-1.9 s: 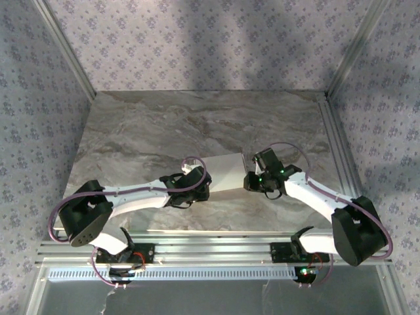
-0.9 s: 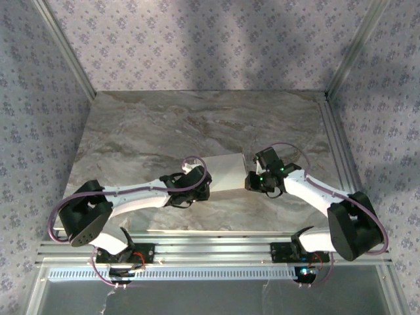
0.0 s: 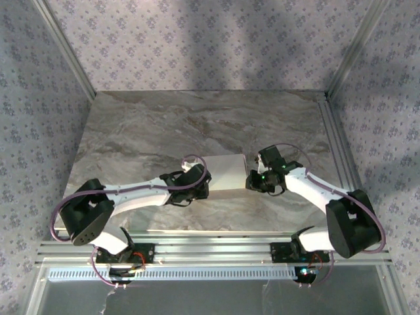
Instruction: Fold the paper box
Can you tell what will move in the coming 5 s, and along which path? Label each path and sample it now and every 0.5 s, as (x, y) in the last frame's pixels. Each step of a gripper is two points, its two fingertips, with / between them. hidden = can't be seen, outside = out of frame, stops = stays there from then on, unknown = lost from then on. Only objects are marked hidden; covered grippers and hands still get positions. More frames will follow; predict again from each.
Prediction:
white paper box: (222, 173) (221, 171) (221, 170) (220, 169) (220, 166) (219, 164) (220, 163) (220, 160) (221, 158) stops
robot's left gripper: (198, 190)/(205, 190) (198, 190)/(204, 190) (197, 189)/(203, 189) (196, 188)/(202, 188) (196, 186)/(201, 186) (192, 182)/(200, 182) (188, 176)/(198, 175) (192, 166)/(204, 166) (195, 162)/(206, 162) stops
robot's right gripper: (247, 187)/(249, 187) (247, 185)/(248, 185) (246, 184)/(247, 185) (245, 183)/(246, 183) (245, 182)/(246, 182) (245, 178)/(245, 178) (244, 176)/(245, 177) (244, 175)/(245, 175) (245, 173)/(246, 173) (245, 171)/(245, 171) (245, 167)/(246, 167)

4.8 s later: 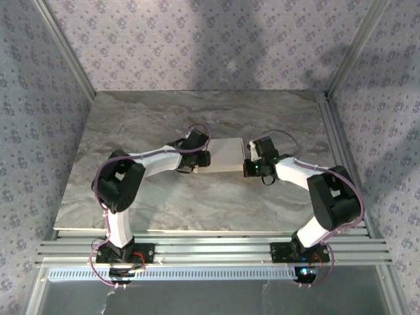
robot's left gripper: (195, 161)/(206, 160) (195, 161)/(205, 160) (195, 162)/(205, 161) (193, 165)/(203, 165) (187, 171)/(198, 170) (188, 177)/(197, 176) (193, 178)/(201, 178) stops
robot's right gripper: (245, 170)/(245, 170) (245, 165)/(245, 165) (245, 160)/(251, 159) (245, 162)/(254, 163) (239, 161)/(246, 162) (238, 162)/(243, 164) stops

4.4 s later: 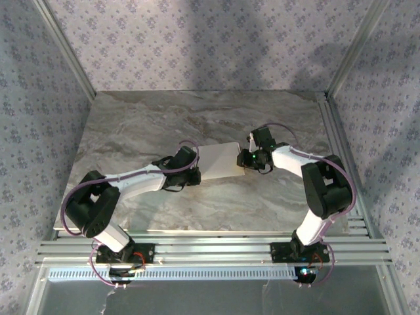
robot's left gripper: (195, 178)/(198, 178) (195, 179)/(199, 179) (195, 177)/(199, 176) (196, 177)/(199, 176) (196, 175)/(197, 175) (197, 170)/(198, 171) (198, 168)/(198, 168) (197, 168)/(197, 168) (194, 175)/(198, 176) (183, 169)/(193, 169) (189, 159)/(199, 158)

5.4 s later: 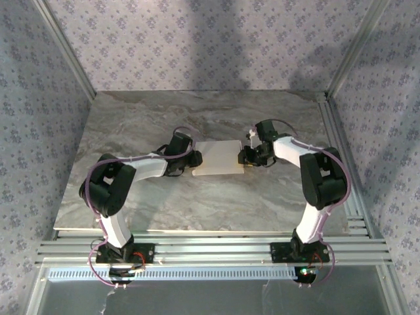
white paper box: (219, 157) (219, 157) (219, 157) (219, 156) (219, 155) (224, 153) (227, 154) (228, 155) (228, 155) (228, 154) (224, 149)
robot's left gripper: (193, 160)/(199, 159) (196, 160)/(198, 159) (196, 160)/(198, 159) (197, 160)/(198, 160) (191, 165)/(198, 163) (184, 163)/(193, 157) (192, 167)/(200, 160) (200, 160)/(209, 157) (202, 163)/(207, 161) (206, 162)/(206, 162) (202, 161)/(202, 161)
robot's right gripper: (239, 162)/(244, 163) (246, 166)/(253, 169) (237, 173)/(241, 179) (229, 170)/(231, 175) (230, 167)/(230, 167) (236, 160)/(236, 160) (239, 165)/(239, 165) (240, 167)/(240, 167) (240, 167)/(240, 167) (240, 165)/(240, 165) (229, 159)/(233, 162)

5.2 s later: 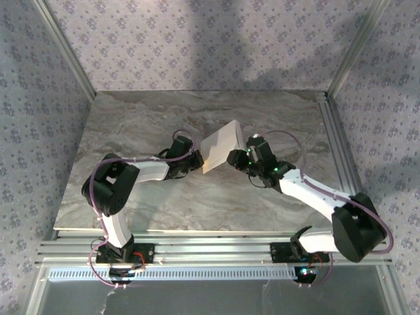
white paper box: (222, 147) (207, 143) (215, 133) (215, 133) (215, 133) (214, 136) (212, 142) (213, 156) (214, 157) (217, 156) (233, 146)
robot's left gripper: (201, 161)/(201, 161) (199, 166)/(199, 166) (199, 166)/(199, 166) (195, 162)/(196, 162) (189, 152)/(195, 150) (184, 152)/(192, 149) (182, 149)/(192, 145) (182, 146)/(193, 141) (189, 150)/(200, 147) (179, 152)/(191, 149) (169, 155)/(182, 151)
robot's right gripper: (230, 157)/(237, 161) (239, 136)/(251, 140) (224, 124)/(238, 124) (243, 111)/(254, 109) (230, 128)/(238, 123) (230, 117)/(230, 117) (231, 134)/(231, 134) (236, 152)/(236, 152) (235, 156)/(235, 156) (237, 153)/(237, 153) (241, 166)/(241, 166)

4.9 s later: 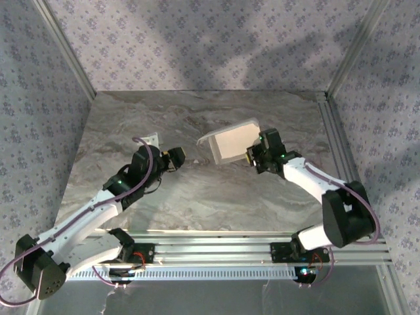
white paper box: (235, 142) (224, 164) (222, 169) (222, 169) (221, 168) (216, 164) (215, 162) stops
robot's left gripper: (168, 154)/(181, 151) (166, 146)/(179, 142) (176, 142)/(190, 146) (184, 154)/(197, 158) (188, 155)/(196, 156) (192, 154)/(195, 154) (183, 153)/(194, 152) (180, 155)/(190, 155) (186, 150)/(192, 150) (190, 148)/(190, 148) (191, 152)/(191, 152)
robot's right gripper: (247, 156)/(247, 156) (235, 180)/(237, 193) (254, 142)/(270, 142) (246, 152)/(257, 148) (243, 149)/(247, 148) (244, 149)/(244, 149) (242, 150)/(243, 150) (241, 148)/(242, 148) stops

